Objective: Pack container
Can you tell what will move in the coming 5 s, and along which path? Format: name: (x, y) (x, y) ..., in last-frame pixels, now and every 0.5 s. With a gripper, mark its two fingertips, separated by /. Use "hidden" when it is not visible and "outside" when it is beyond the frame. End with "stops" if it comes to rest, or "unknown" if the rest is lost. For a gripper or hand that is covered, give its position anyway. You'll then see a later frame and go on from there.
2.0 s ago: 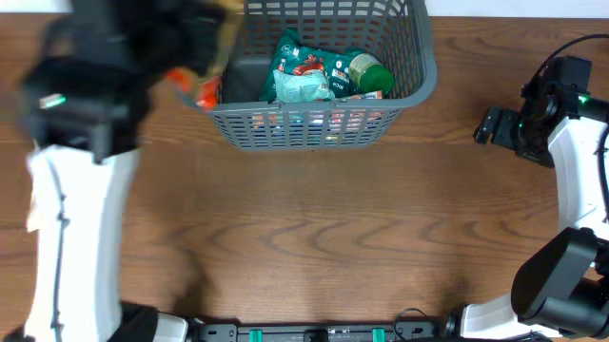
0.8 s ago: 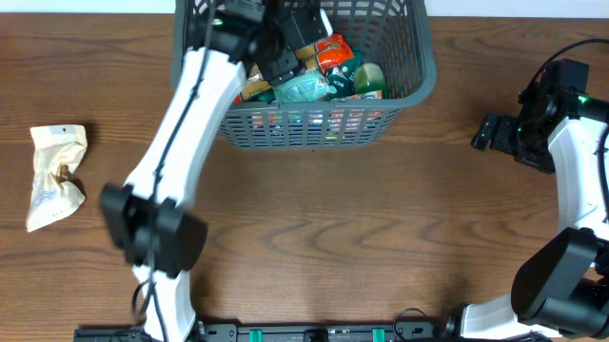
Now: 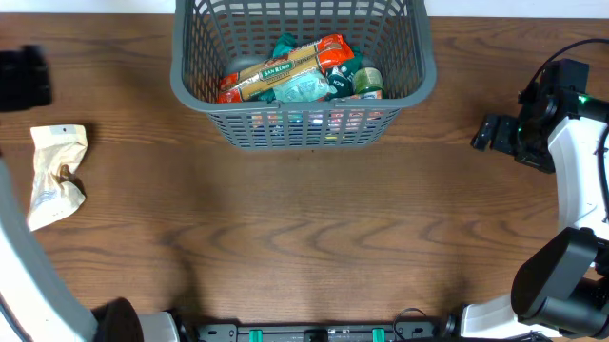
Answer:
beige paper pouch: (56, 176) (56, 176) (56, 176) (55, 173) (55, 124) (55, 75) (91, 44) (181, 40) (271, 37) (259, 59) (252, 64)
left gripper: (46, 95)/(36, 52) (26, 87)/(4, 84) (78, 152)/(67, 125) (80, 175)/(69, 147) (72, 131)/(63, 103) (64, 87)/(58, 59) (92, 61)/(90, 33) (176, 62)/(178, 35) (259, 63)/(266, 38) (280, 76)/(265, 46) (245, 55)/(238, 21)
right gripper: (475, 145)/(487, 120) (477, 143)/(488, 116) (479, 137)/(491, 111) (480, 136)/(492, 109) (478, 138)/(491, 112) (477, 141)/(489, 114) (477, 143)/(488, 116) (477, 143)/(488, 116) (477, 143)/(488, 116) (478, 141)/(488, 114) (512, 76)/(525, 40)

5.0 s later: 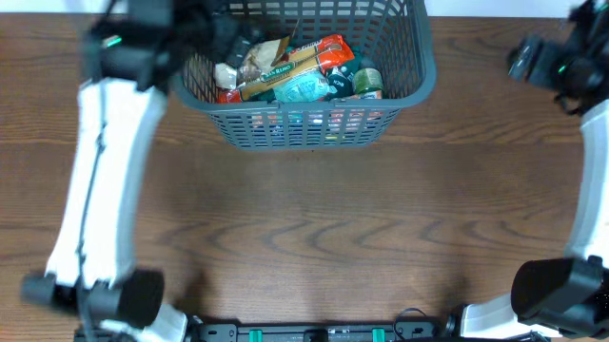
left gripper: (245, 55)/(238, 21) (185, 118)/(124, 81) (202, 172)/(136, 152) (213, 206)/(143, 196) (215, 207)/(143, 198) (215, 207)/(143, 198) (215, 207)/(143, 198) (215, 207)/(143, 198) (215, 207)/(143, 198) (215, 207)/(143, 198) (209, 200)/(133, 194)
right gripper: (512, 76)/(525, 40) (537, 99)/(540, 61) (490, 169)/(527, 155) (461, 213)/(517, 212) (459, 216)/(516, 215) (436, 223)/(509, 213) (405, 193)/(472, 179) (408, 193)/(475, 181) (411, 193)/(477, 184) stops

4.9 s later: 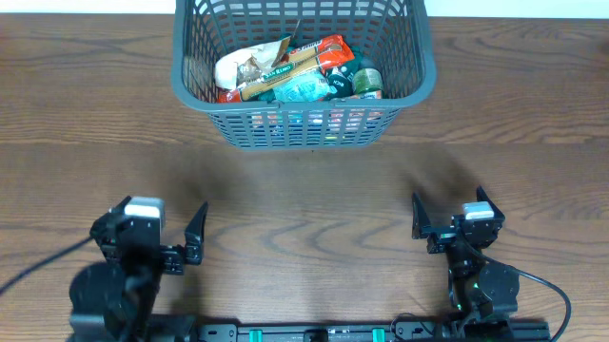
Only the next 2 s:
left gripper: (207, 202)/(129, 197) (217, 188)/(147, 182) (226, 197)/(161, 185) stops

